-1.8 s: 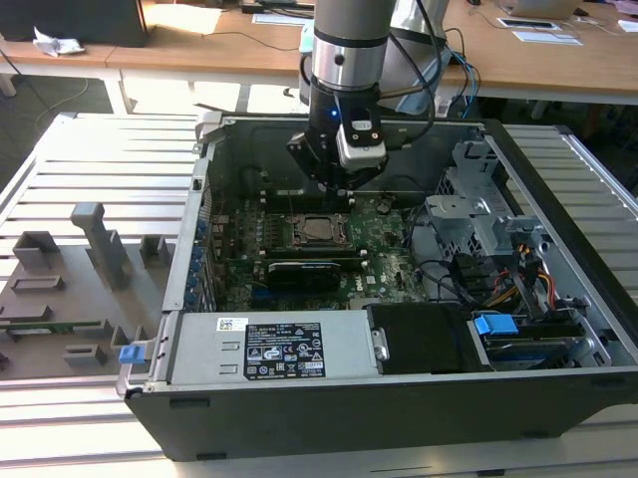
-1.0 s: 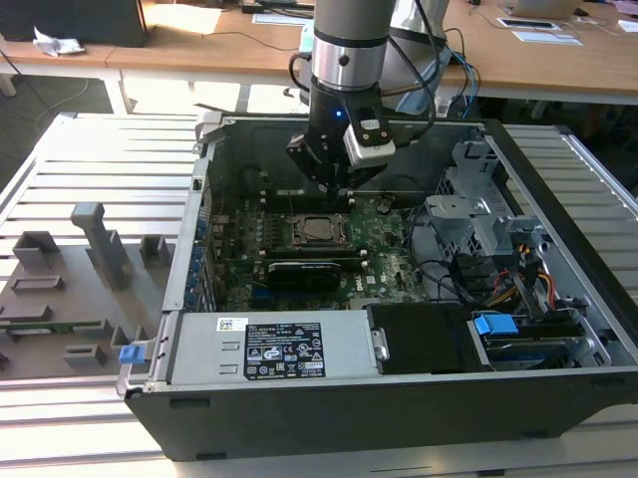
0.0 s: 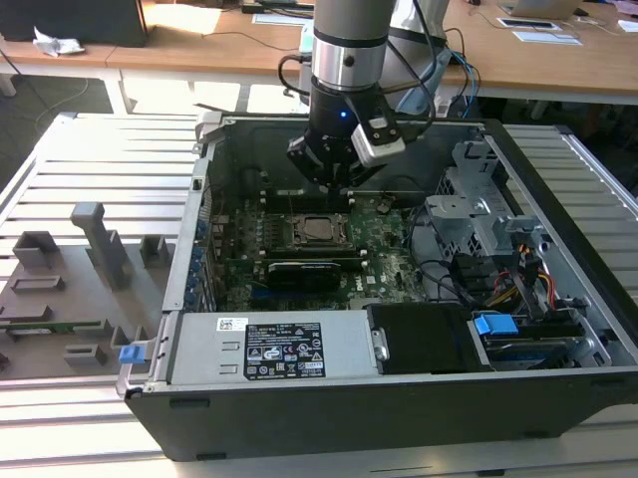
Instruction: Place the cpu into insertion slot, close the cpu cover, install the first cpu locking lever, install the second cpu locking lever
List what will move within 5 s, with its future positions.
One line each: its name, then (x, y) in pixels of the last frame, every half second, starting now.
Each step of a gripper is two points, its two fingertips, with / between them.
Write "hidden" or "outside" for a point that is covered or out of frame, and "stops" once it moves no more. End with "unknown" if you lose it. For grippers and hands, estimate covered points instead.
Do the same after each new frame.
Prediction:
black robot gripper: (332, 206)/(336, 205) (332, 206)/(336, 205) (330, 206)/(334, 205) (323, 205)/(327, 204) (313, 204)/(317, 203) (303, 203)/(307, 202) (293, 200)/(297, 199) (286, 196)/(290, 195) (283, 190)/(287, 189) stops

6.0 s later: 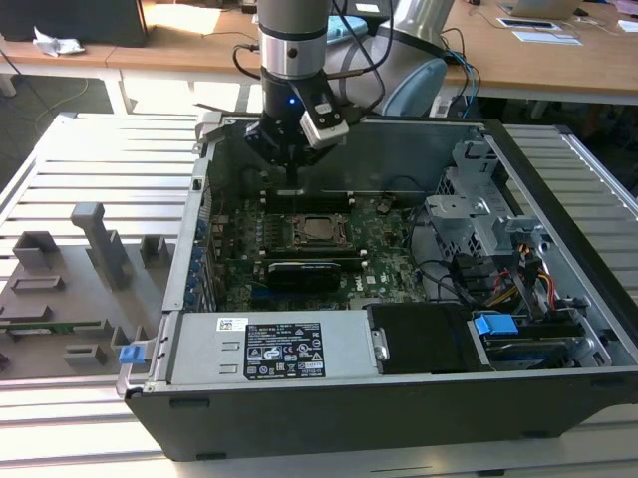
first metal cpu locking lever: (296, 200) (301, 202) (305, 204) (310, 205) stops
black robot gripper: (290, 189)/(294, 188) (292, 192)/(296, 191) (295, 194)/(298, 193) (297, 197)/(301, 196) (298, 200)/(302, 199) (298, 204)/(302, 203) (298, 206)/(302, 205) (299, 208)/(303, 207) (300, 209)/(304, 208) stops

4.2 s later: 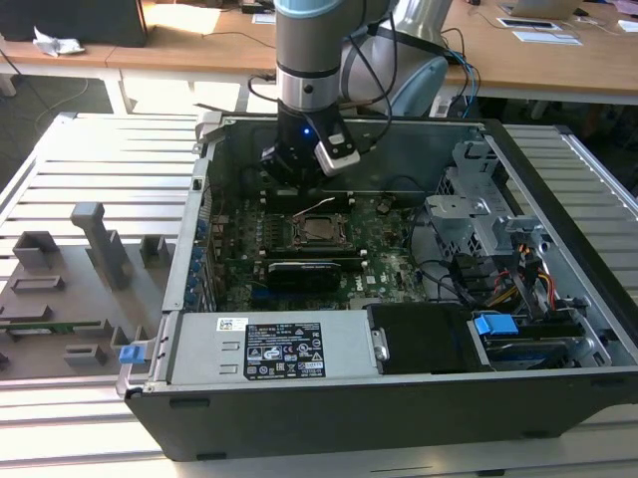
second metal cpu locking lever: (344, 232) (344, 232) (343, 232) (342, 231) (339, 231) (335, 233) (331, 234) (326, 235) stops
black robot gripper: (301, 209)/(305, 208) (303, 210)/(307, 209) (305, 211)/(309, 210) (307, 212)/(311, 211) (309, 213)/(313, 212) (313, 214)/(317, 213) (316, 215)/(320, 214) (319, 216)/(323, 215) (323, 217)/(327, 216) (325, 218)/(329, 217) (328, 220)/(332, 219)

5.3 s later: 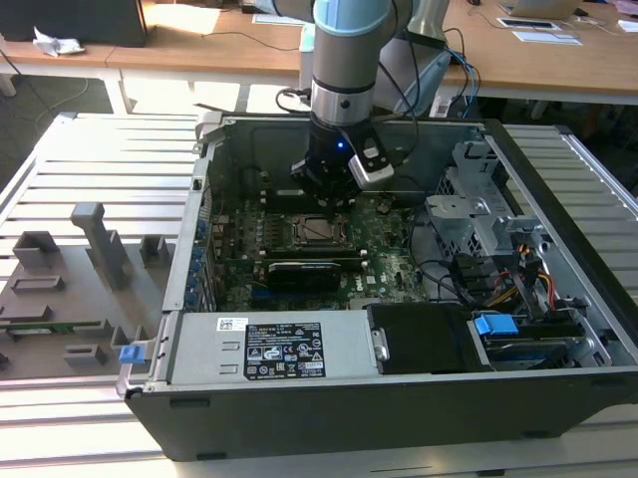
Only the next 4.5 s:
black robot gripper: (329, 221)/(333, 220) (330, 231)/(334, 230) (330, 233)/(334, 232) (332, 222)/(336, 221) (333, 210)/(337, 209) (335, 196)/(339, 195) (335, 193)/(339, 192) (335, 193)/(339, 192) (335, 193)/(339, 192) (336, 199)/(340, 198)

